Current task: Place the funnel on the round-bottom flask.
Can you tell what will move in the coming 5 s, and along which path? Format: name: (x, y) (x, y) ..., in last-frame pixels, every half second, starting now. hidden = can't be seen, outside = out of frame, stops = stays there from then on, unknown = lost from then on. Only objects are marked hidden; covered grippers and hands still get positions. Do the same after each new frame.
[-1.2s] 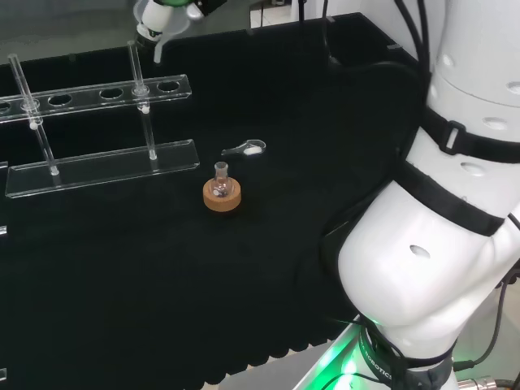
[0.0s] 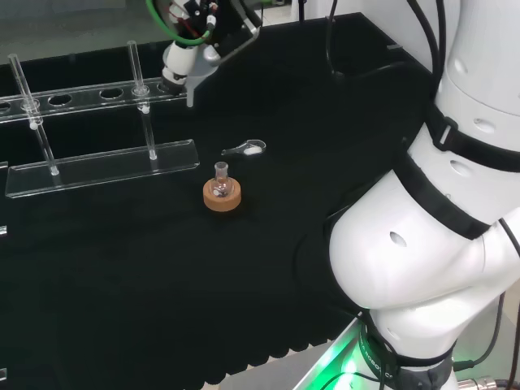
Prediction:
translucent plastic funnel: (192, 69) (187, 81) (182, 92) (190, 104) (215, 115) (219, 120) (218, 123) (218, 126) (218, 129) (218, 132) (218, 138)
robot's hand: (188, 68) (148, 67) (135, 104) (198, 103) (211, 117) (215, 123) (215, 127) (214, 128) (214, 132) (213, 135) (214, 143)

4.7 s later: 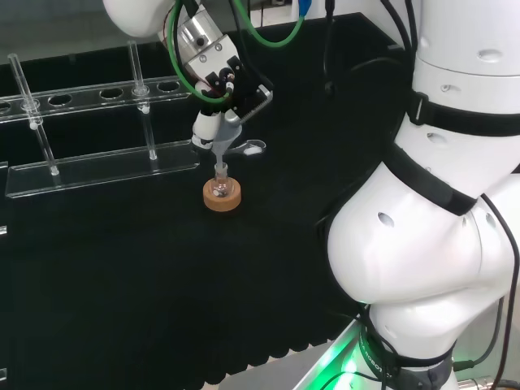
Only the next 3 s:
translucent plastic funnel: (218, 135) (218, 140) (218, 146) (219, 148) (219, 148) (219, 149) (219, 153)

